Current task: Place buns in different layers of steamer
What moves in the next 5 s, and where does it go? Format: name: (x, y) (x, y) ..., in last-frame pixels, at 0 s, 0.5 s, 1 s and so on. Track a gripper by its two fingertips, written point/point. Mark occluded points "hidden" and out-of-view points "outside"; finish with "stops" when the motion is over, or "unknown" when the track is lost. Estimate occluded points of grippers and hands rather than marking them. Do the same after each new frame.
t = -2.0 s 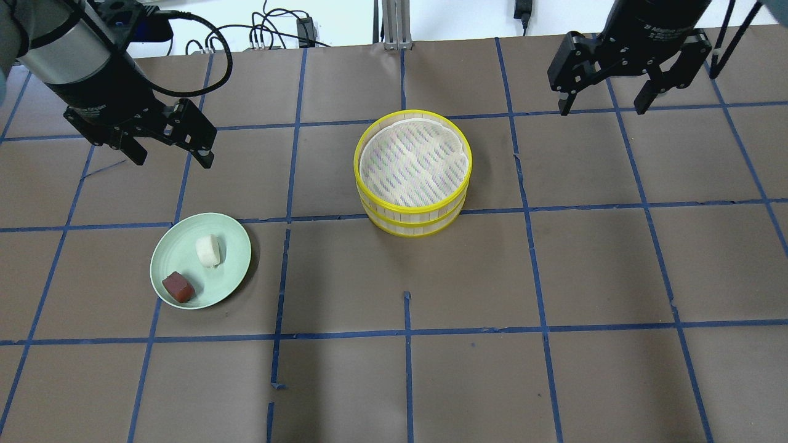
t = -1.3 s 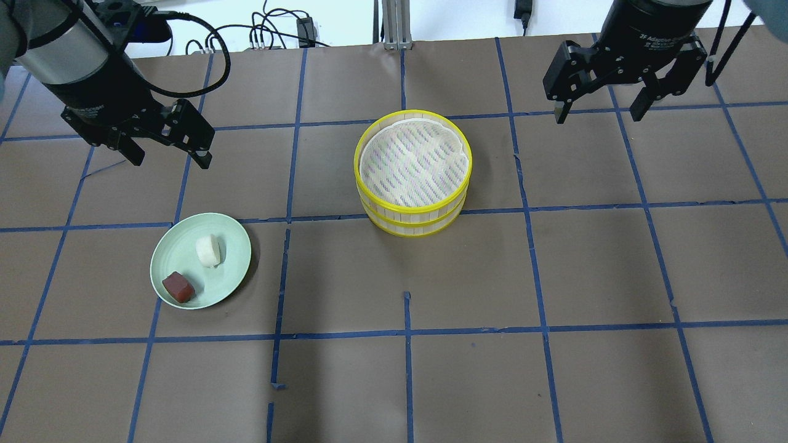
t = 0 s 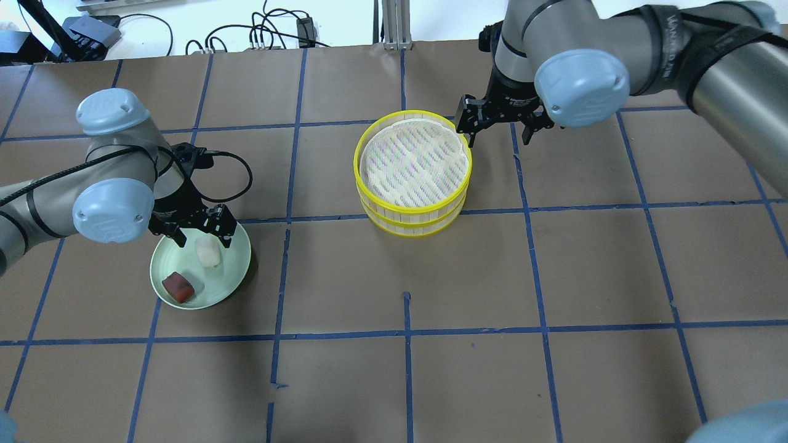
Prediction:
white bun: (209, 251) (209, 248) (207, 216) (239, 179) (301, 162) (365, 161) (399, 166) (405, 171) (412, 179) (419, 187) hidden
yellow steamer layer with white liner: (412, 167) (412, 167) (414, 168) (445, 163) (512, 148) (552, 148) (564, 153) (545, 151) (516, 149) (487, 147) (454, 153)
robot's left gripper: (188, 243)/(230, 243) (196, 251)/(230, 252) (203, 213)/(211, 213) (236, 170)/(240, 170) (305, 155)/(308, 154) (387, 161)/(391, 159) (384, 167)/(415, 154) (377, 168)/(419, 150) (374, 169)/(416, 152) (283, 167)/(328, 167) (189, 222)/(234, 226)
robot's right gripper: (475, 140)/(526, 138) (453, 152)/(499, 152) (466, 165)/(479, 165) (478, 159)/(482, 159) (570, 132)/(574, 131) (619, 138)/(624, 137) (617, 139)/(622, 138) (603, 137)/(608, 137) (598, 136)/(603, 136) (531, 142)/(536, 142) (470, 157)/(474, 157)

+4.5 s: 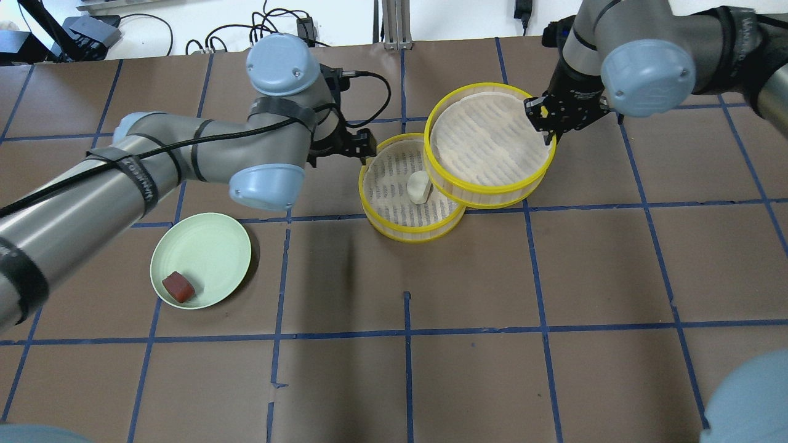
brown bun: (179, 287) (179, 287) (179, 287) (180, 287) (183, 288) (189, 283) (193, 278) (194, 278) (199, 265) (209, 238) (218, 212)
yellow steamer layer with white liner: (489, 146) (456, 153) (424, 159) (413, 165) (412, 168) stops
robot's left gripper: (290, 166)/(335, 165) (192, 218)/(238, 222) (170, 265)/(215, 266) (171, 275)/(207, 277) (187, 277)/(193, 277) (184, 251)/(185, 251) (188, 242)/(189, 242) (174, 258)/(207, 261) (179, 274)/(210, 276) (191, 278)/(205, 279) (202, 216)/(207, 216)
robot's right gripper: (535, 141)/(539, 142) (472, 156)/(477, 156) (470, 161)/(475, 162) (468, 165)/(472, 165) (468, 170)/(472, 170) (465, 171)/(476, 172) (471, 143)/(514, 145) (552, 103)/(614, 102) (551, 115)/(616, 111) (541, 113)/(606, 108) (548, 105)/(615, 100)

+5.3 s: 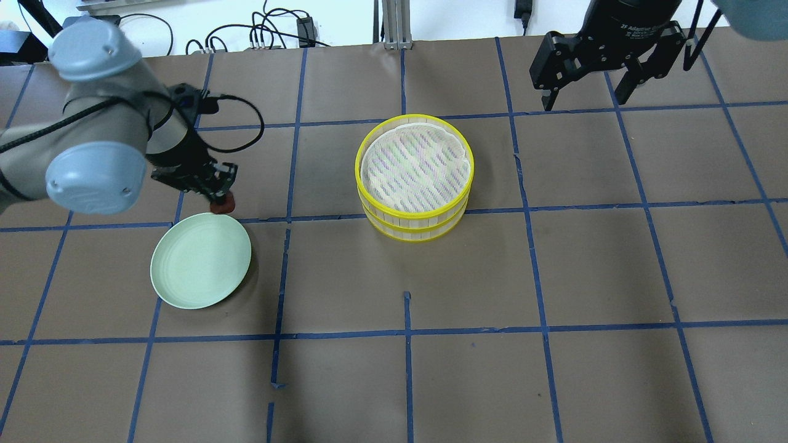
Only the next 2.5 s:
brown bun: (222, 202) (386, 135) (445, 162) stops
robot's left gripper: (282, 163)/(288, 162) (410, 125)/(415, 123) (410, 141)/(438, 127) (329, 126)/(377, 126) (215, 135)/(270, 135) (191, 144)/(250, 144)

